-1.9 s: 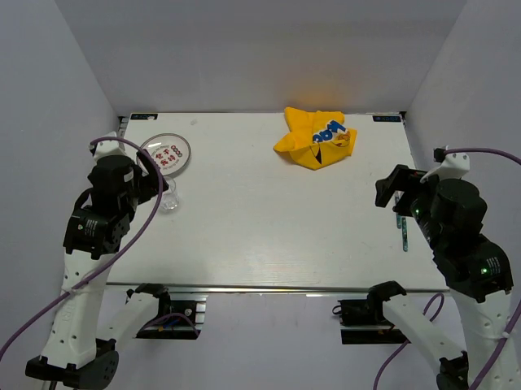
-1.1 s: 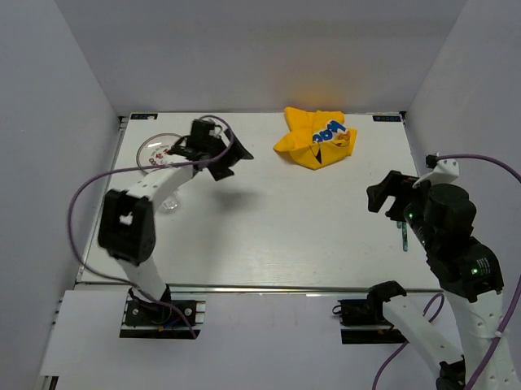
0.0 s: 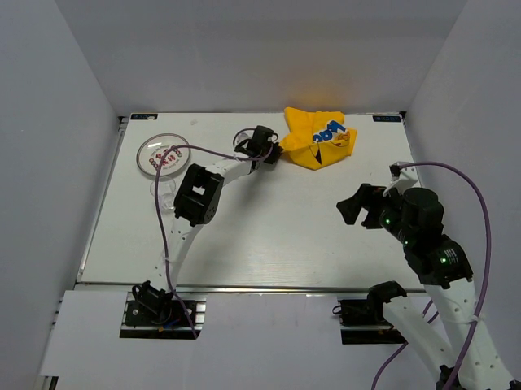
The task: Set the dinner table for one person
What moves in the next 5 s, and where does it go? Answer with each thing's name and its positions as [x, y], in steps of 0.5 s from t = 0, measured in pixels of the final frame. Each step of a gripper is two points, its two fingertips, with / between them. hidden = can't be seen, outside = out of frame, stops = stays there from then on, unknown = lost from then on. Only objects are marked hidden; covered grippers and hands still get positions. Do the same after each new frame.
yellow Pikachu placemat: [317, 138] [286, 151] [268, 162] [264, 167] [264, 167] [265, 160] [274, 172] [272, 186] [288, 131] [277, 180] [277, 182]
robot's left gripper: [281, 150]/[281, 150] [263, 135]/[263, 135] [237, 184]/[237, 184] [236, 188]/[236, 188] [236, 191]/[236, 191] [238, 147]/[238, 147] [176, 132]/[176, 132] [212, 112]/[212, 112] [211, 86]/[211, 86] [199, 211]/[212, 198] [205, 167]/[224, 152]
robot's right gripper: [338, 203]/[362, 203] [328, 201]/[351, 206] [298, 163]/[315, 165] [271, 143]/[283, 146] [266, 148]/[273, 150] [277, 137]/[277, 137] [363, 149]/[363, 149] [359, 113]/[359, 113] [357, 93]/[357, 93] [332, 195]/[352, 203] [327, 175]/[348, 184]

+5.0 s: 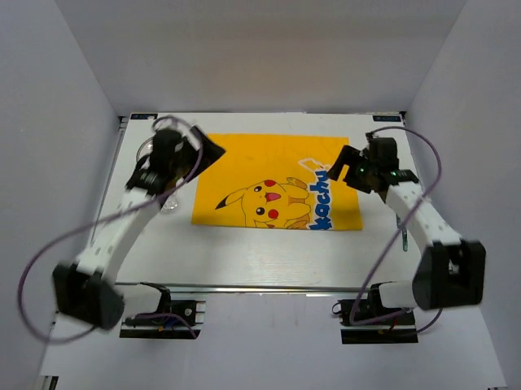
yellow Pikachu placemat: [277, 182] [277, 182] [276, 175] [275, 169] stops
white plate with red characters: [164, 154] [164, 154] [164, 154] [164, 154] [164, 154] [164, 154] [164, 154] [164, 154] [164, 154] [165, 150] [170, 135]
robot's left gripper: [205, 167]/[224, 152] [224, 198]/[246, 191] [223, 197]/[246, 190] [222, 183]/[243, 177] [221, 183]/[243, 177] [220, 169]/[243, 162] [172, 126]/[197, 112] [132, 147]/[150, 128] [133, 177]/[145, 160] [146, 173]/[148, 167] [151, 154]/[152, 153]
robot's right gripper: [327, 175]/[348, 184] [317, 192]/[340, 195] [314, 174]/[336, 176] [314, 173]/[336, 175] [314, 171]/[336, 173] [316, 148]/[339, 152] [340, 140]/[367, 143] [322, 178]/[343, 175] [315, 189]/[330, 183] [313, 192]/[326, 184] [312, 192]/[325, 184]

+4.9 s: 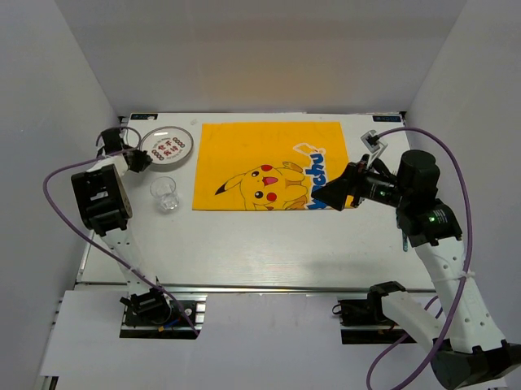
white plate with red characters: [167, 145] [181, 98] [238, 131] [276, 156] [275, 160] stops
clear drinking glass: [165, 194] [165, 194] hidden hidden hidden hidden hidden [165, 194] [165, 194] [170, 191] [203, 179]
robot's left gripper: [150, 161]/[151, 159] [163, 113]/[164, 112] [253, 145]/[253, 144] [253, 161]/[253, 161] [252, 167]/[253, 166] [244, 167]/[259, 154] [202, 155]/[223, 141] [125, 198]/[144, 183] [146, 202]/[157, 192] [161, 195]/[161, 195] [191, 183]/[191, 183]
robot's right gripper: [312, 192]/[325, 184] [313, 193]/[326, 186] [317, 191]/[334, 188] [319, 194]/[336, 191] [319, 194]/[336, 191] [319, 195]/[336, 191] [319, 188]/[338, 186] [314, 186]/[332, 184] [309, 187]/[327, 184] [276, 171]/[292, 168] [211, 163]/[229, 156]

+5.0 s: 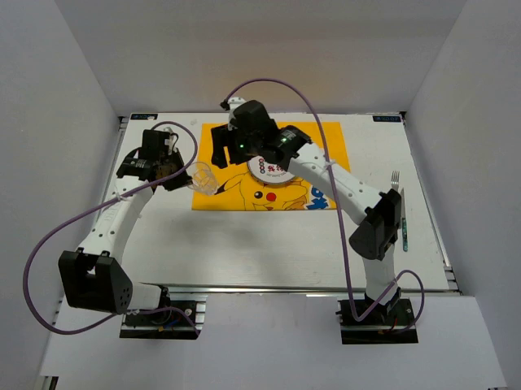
clear drinking glass: [203, 179] [206, 184] [205, 190] [223, 180] [281, 150] [327, 131] stops
robot's left gripper: [190, 182]/[190, 182] [194, 185]/[194, 185] [191, 186]/[198, 183] [178, 172]/[195, 165] [162, 187]/[187, 176] [163, 207]/[190, 197] [170, 211]/[195, 203] [172, 211]/[197, 203] [171, 211]/[197, 203] [178, 212]/[203, 206] [188, 216]/[213, 212]
robot's right gripper: [213, 161]/[231, 155] [207, 181]/[217, 176] [213, 179]/[214, 178] [223, 185]/[224, 184] [297, 128]/[298, 128] [340, 135]/[341, 135] [339, 126]/[340, 126] [327, 121]/[348, 126] [387, 139]/[410, 152] [395, 218]/[413, 238] [402, 224]/[420, 243]

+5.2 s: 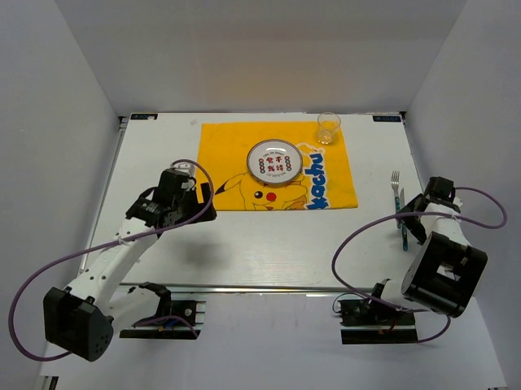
knife with teal handle: [404, 220] [404, 220] [404, 220] [405, 219] [404, 219] [403, 222] [405, 216] [376, 188] [344, 186] [335, 180] [331, 175]
robot's left gripper: [189, 217]/[215, 214] [190, 213]/[215, 211] [189, 212]/[215, 210] [188, 212]/[214, 210] [188, 212]/[214, 209] [188, 211]/[214, 209] [188, 212]/[214, 210] [183, 211]/[209, 208] stops
robot's right gripper: [402, 224]/[419, 241] [403, 222]/[421, 238] [398, 229]/[412, 242] [398, 230]/[406, 236] [396, 230]/[398, 232] [395, 234]/[397, 235] [401, 231]/[403, 232] [374, 197]/[376, 198] [338, 201]/[341, 201] [332, 189]/[334, 190] [331, 187]/[333, 187]

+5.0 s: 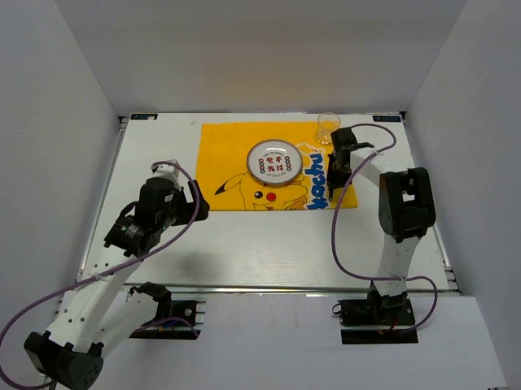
fork with teal handle: hidden hidden [395, 199] [395, 199] [394, 198] [386, 190] [318, 162] [238, 168] [225, 173] stops
robot's left gripper: [181, 209]/[208, 205] [181, 209]/[208, 205] [180, 209]/[206, 205] [179, 210]/[206, 206] [180, 211]/[207, 206] [181, 211]/[208, 206] [173, 210]/[200, 203] stops
robot's right gripper: [331, 187]/[333, 187] [324, 185]/[339, 187] [363, 181]/[382, 188] [386, 194]/[404, 204] [392, 200]/[399, 204] [387, 198]/[389, 198] [319, 150]/[320, 150] [237, 173]/[238, 173] [225, 177]/[227, 177] stops

